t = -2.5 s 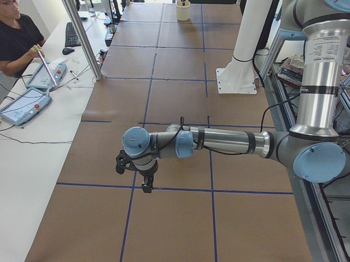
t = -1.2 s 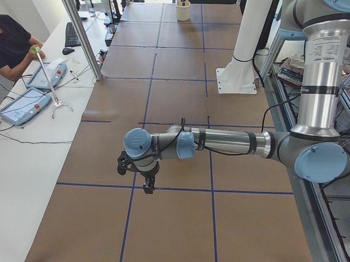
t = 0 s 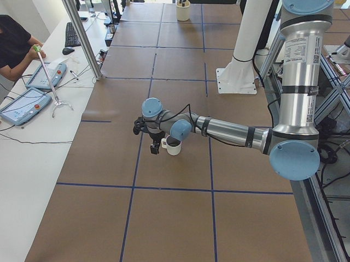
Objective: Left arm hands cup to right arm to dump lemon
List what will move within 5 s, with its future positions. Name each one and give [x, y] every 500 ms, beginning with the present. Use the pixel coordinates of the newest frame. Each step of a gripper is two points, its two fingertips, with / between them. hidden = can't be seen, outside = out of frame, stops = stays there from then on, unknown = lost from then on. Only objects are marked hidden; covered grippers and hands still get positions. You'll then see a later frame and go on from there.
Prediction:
white mug: [173, 146] [173, 146] [173, 146] [172, 144] [164, 119] [155, 95] [159, 76] [163, 56] [164, 53] [166, 49] [167, 47]
robot's left gripper: [158, 152]/[163, 138] [167, 154]/[172, 140] [172, 153]/[176, 141] [170, 149]/[171, 148] [161, 133]/[160, 132] [160, 98]/[160, 97] [169, 68]/[169, 68] [169, 57]/[169, 57] [170, 51]/[169, 51] [172, 49]/[172, 49] [173, 48]/[173, 47]
robot's right gripper: [186, 10]/[183, 7] [186, 10]/[183, 8] [186, 11]/[183, 8] [186, 13]/[183, 11] [175, 23]/[172, 19] [169, 39]/[165, 33] [172, 49]/[168, 42] [175, 49]/[169, 43] [178, 49]/[171, 43] stops

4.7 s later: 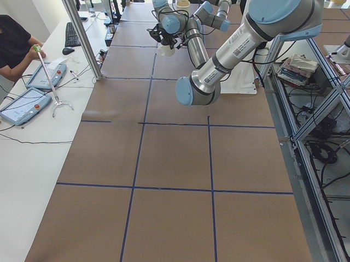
robot's left gripper: [173, 49]/[172, 48] [174, 47]/[173, 47] [175, 46]/[174, 46] [176, 45]/[176, 44] [178, 45]/[177, 44] [181, 45]/[174, 38] [172, 44]/[163, 36] [169, 48]/[160, 39] stops
robot's right gripper: [178, 50]/[171, 44] [178, 50]/[171, 44] [177, 51]/[171, 44] [177, 52]/[171, 45] [177, 52]/[171, 46] [176, 51]/[171, 45] [177, 49]/[172, 43] [174, 35]/[171, 30] [170, 19]/[171, 16] [171, 6]/[174, 6] outside/[178, 2]

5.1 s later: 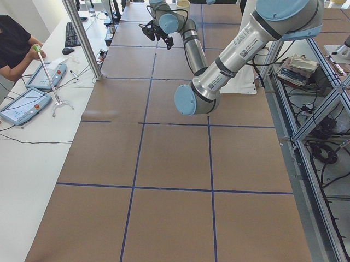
robot's left gripper: [169, 49]/[160, 41] [169, 48]/[159, 40] [169, 48]/[159, 39] [168, 47]/[158, 39] [168, 47]/[158, 38] [168, 48]/[158, 39] [168, 49]/[158, 40] [167, 48]/[157, 39] [166, 46]/[157, 37] [164, 43]/[156, 33] [168, 43]/[160, 33]
robot's right gripper: outside/[179, 2] outside/[180, 2] outside/[184, 2] outside/[185, 0] outside outside outside outside/[164, 1] [154, 11]/[157, 16] [160, 39]/[160, 36] [167, 49]/[167, 42]

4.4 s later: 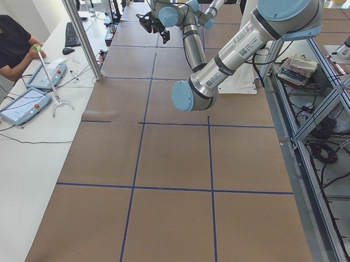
white mug: hidden hidden hidden [170, 42] [171, 42] [171, 42] [172, 42] [173, 43] [174, 41] [171, 47] [165, 80]
robot's left gripper: [165, 44]/[156, 34] [166, 44]/[159, 34] [172, 44]/[166, 35] [175, 47]/[170, 38] [177, 49]/[174, 41] [177, 48]/[175, 40] [177, 46]/[175, 42] [177, 44]/[177, 44] [177, 41]/[177, 41] [172, 50]/[172, 50] [166, 81]/[166, 80]
robot's right gripper: [157, 33]/[158, 31] [166, 48]/[166, 41] [171, 51]/[170, 43] [173, 52]/[172, 44] [173, 52]/[172, 43] [174, 52]/[172, 44] [175, 52]/[173, 44] [178, 53]/[176, 45] [179, 55]/[177, 46] [176, 53]/[174, 45] [164, 48]/[163, 40]

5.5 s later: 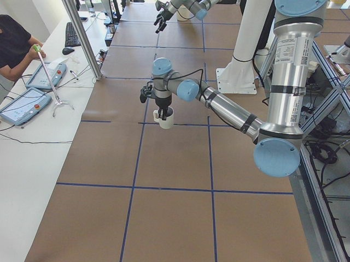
white mug: [165, 118] [164, 128] [163, 139] [162, 147] [162, 147] [162, 147] hidden hidden hidden hidden hidden
robot's left gripper: [164, 120]/[164, 119] [165, 142]/[165, 141] [163, 147]/[163, 146] [161, 149]/[161, 146] [157, 154]/[158, 138] [150, 170]/[155, 152] [164, 184]/[167, 165] [168, 183]/[168, 163] [168, 183]/[169, 163] stops
robot's right gripper: [158, 34]/[157, 27] [160, 23]/[159, 16] [165, 18]/[165, 12] [167, 17]/[167, 12] [170, 16]/[170, 10] [177, 10]/[178, 5] [191, 8]/[191, 4] [193, 9]/[192, 5] [189, 8]/[188, 4] stops

